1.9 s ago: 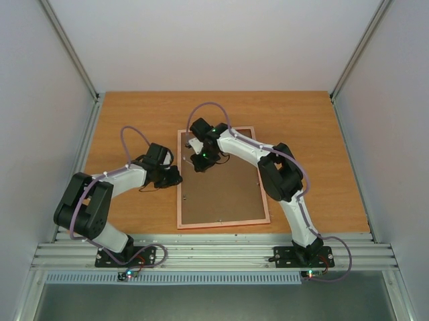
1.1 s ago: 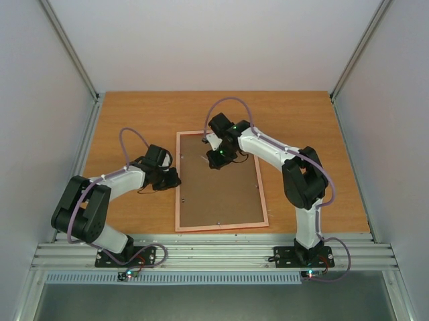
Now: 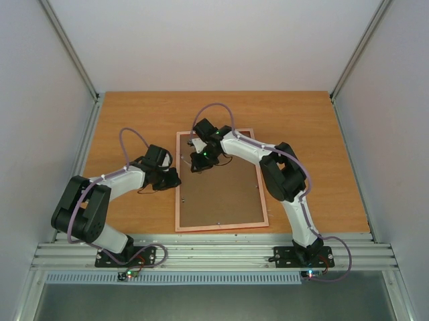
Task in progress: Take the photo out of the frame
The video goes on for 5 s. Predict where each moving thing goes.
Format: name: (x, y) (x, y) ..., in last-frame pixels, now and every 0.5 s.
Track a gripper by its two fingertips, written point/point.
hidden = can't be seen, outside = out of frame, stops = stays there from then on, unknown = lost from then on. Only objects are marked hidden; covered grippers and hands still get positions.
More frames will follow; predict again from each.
small clear-handled screwdriver: (192, 166) (191, 165) (198, 161) (221, 151) (230, 146) (231, 144) (231, 144) (231, 146) (233, 148) (249, 150) (254, 165)
robot's right gripper: (193, 172)/(194, 170) (192, 170)/(194, 168) (194, 168)/(196, 167) (221, 156)/(223, 154) (231, 151)/(233, 150) (231, 148)/(233, 147) (230, 148)/(232, 147) (228, 150)/(230, 148) (233, 153)/(235, 152) (250, 157)/(252, 155) (258, 182)/(260, 181)

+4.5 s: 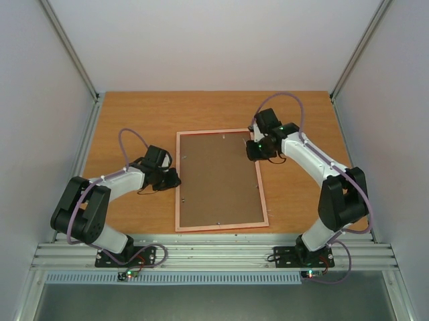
red picture frame: (220, 179) (220, 178) (220, 178) (221, 178) (221, 178) (221, 178) (221, 178) (220, 177) (219, 175) (218, 172) (216, 169)
brown backing board: (220, 179) (220, 178) (220, 178) (221, 178) (221, 178) (221, 178) (221, 178) (220, 177) (219, 175) (218, 172) (216, 169)
small clear-handled screwdriver: (249, 150) (254, 165) (259, 180) (263, 193) (261, 192) (258, 191) (259, 193) (259, 193) (258, 192) stops
robot's left gripper: (177, 183)/(180, 182) (177, 183)/(181, 182) (177, 182)/(181, 181) (177, 182)/(181, 181) (177, 182)/(181, 181) (177, 182)/(181, 181) (177, 182)/(181, 181) (177, 182)/(181, 181) (177, 182)/(180, 181) (177, 181)/(181, 180) (172, 161)/(177, 160)
robot's right gripper: (249, 156)/(252, 155) (258, 182)/(260, 181) (262, 199)/(265, 198) (263, 200)/(266, 199) (263, 199)/(265, 198) (259, 198)/(262, 197) (262, 199)/(265, 198) (262, 200)/(264, 199) (258, 206)/(260, 205) (260, 200)/(262, 199) (257, 195)/(260, 193)

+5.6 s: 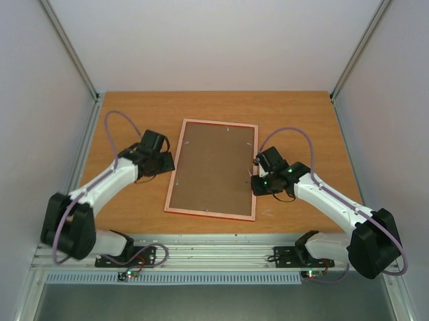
red picture frame: (215, 169) (215, 169) (215, 169) (217, 171) (222, 178) (226, 186) (230, 181) (234, 177) stops
brown backing board: (215, 169) (215, 169) (215, 169) (217, 171) (222, 178) (226, 186) (230, 181) (234, 177) stops
small clear-handled screwdriver: (253, 181) (253, 176) (254, 176) (254, 176) (254, 175) (253, 176) (247, 180) (237, 183) (218, 178) (206, 179) (199, 182)
robot's left gripper: (159, 167)/(173, 164) (156, 204)/(170, 194) (161, 218)/(174, 206) (168, 213)/(176, 204) (159, 203)/(164, 200) (161, 177)/(165, 176) (173, 155)/(178, 155) (176, 148)/(186, 150) (166, 164)/(179, 163) (171, 186)/(182, 182) (174, 188)/(182, 186)
robot's right gripper: (254, 188)/(256, 187) (254, 185)/(256, 184) (254, 184)/(257, 183) (254, 185)/(257, 184) (254, 185)/(256, 184) (252, 186)/(255, 184) (248, 187)/(250, 186) (239, 190)/(241, 188) (218, 185)/(220, 183) (208, 186)/(209, 184) (200, 189)/(201, 187)

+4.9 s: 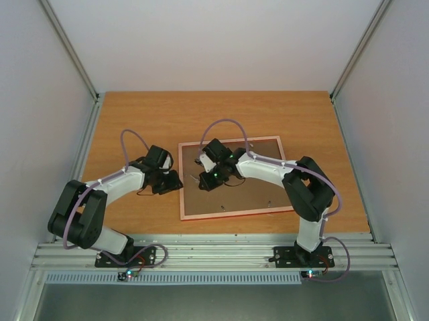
red picture frame: (234, 177) (234, 177) (234, 177) (234, 176) (235, 176) (231, 176) (223, 172) (221, 167) stops
brown backing board: (234, 177) (234, 177) (234, 177) (234, 176) (235, 176) (231, 176) (223, 172) (221, 167) stops
small clear-handled screwdriver: (200, 182) (197, 183) (195, 184) (198, 180) (202, 177) (222, 164) (269, 159) (300, 165) (307, 168) (307, 168) hidden
robot's left gripper: (174, 188)/(182, 185) (175, 189)/(182, 187) (178, 188)/(183, 187) (180, 188)/(183, 187) (180, 188)/(183, 186) (176, 186)/(179, 185) (167, 180)/(170, 179) (159, 171)/(162, 169) (155, 172)/(161, 169) (156, 181)/(166, 176) (156, 194)/(170, 188)
robot's right gripper: (200, 188)/(202, 186) (198, 191)/(199, 189) (197, 191)/(199, 189) (197, 189)/(199, 187) (202, 183)/(204, 182) (221, 171)/(223, 169) (271, 163)/(274, 162) (304, 170)/(307, 171) (303, 170)/(310, 171) (296, 170)/(312, 173) (276, 184)/(286, 184)

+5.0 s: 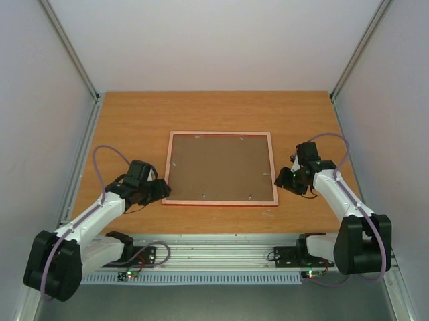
red picture frame: (221, 167) (221, 167) (219, 163) (219, 155) stops
brown backing board: (221, 167) (221, 167) (219, 163) (219, 155) stops
robot's left gripper: (156, 194)/(170, 189) (160, 197)/(172, 192) (163, 194)/(174, 190) (165, 187)/(176, 183) (162, 183)/(172, 180) (163, 179)/(171, 178) (164, 181)/(171, 180) (166, 181)/(170, 180) stops
robot's right gripper: (275, 185)/(285, 185) (271, 190)/(277, 190) (271, 185)/(275, 185) (271, 171)/(275, 171) (264, 171)/(275, 167) (240, 185)/(259, 170) (226, 191)/(241, 170) (214, 180)/(225, 157) (208, 195)/(214, 171) (205, 207)/(203, 184) (202, 199)/(198, 181)

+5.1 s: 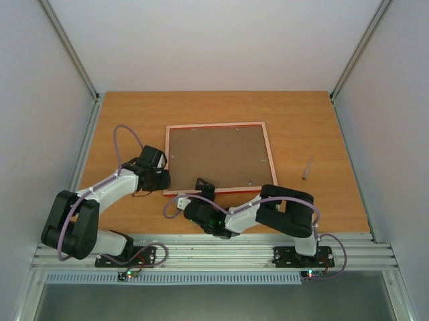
red picture frame: (219, 157) (219, 157) (220, 154) (217, 148) (198, 140) (190, 124) (204, 119) (215, 134) (219, 145) (222, 152) (227, 155)
brown backing board: (219, 157) (219, 157) (220, 154) (217, 148) (198, 140) (182, 136) hidden hidden hidden hidden hidden
sunset photo: hidden hidden hidden hidden hidden hidden (203, 120) (213, 135) (217, 146) (220, 153) (225, 156)
robot's left gripper: (165, 183)/(168, 183) (165, 183)/(169, 182) (165, 179)/(169, 178) (136, 159)/(146, 156) (114, 169)/(129, 163) (111, 174)/(127, 168) (115, 176)/(130, 170) (126, 180)/(140, 174) (134, 182)/(148, 176) (137, 184)/(150, 177) (139, 184)/(151, 178)
robot's right gripper: (199, 196)/(195, 180) (193, 190)/(190, 181) (194, 185)/(192, 182) (193, 175)/(192, 171) (172, 151)/(173, 146) (164, 124)/(168, 119) (230, 108)/(236, 108) (248, 139)/(252, 141) (250, 158)/(252, 161) (255, 168)/(257, 171) (266, 178)/(271, 187)

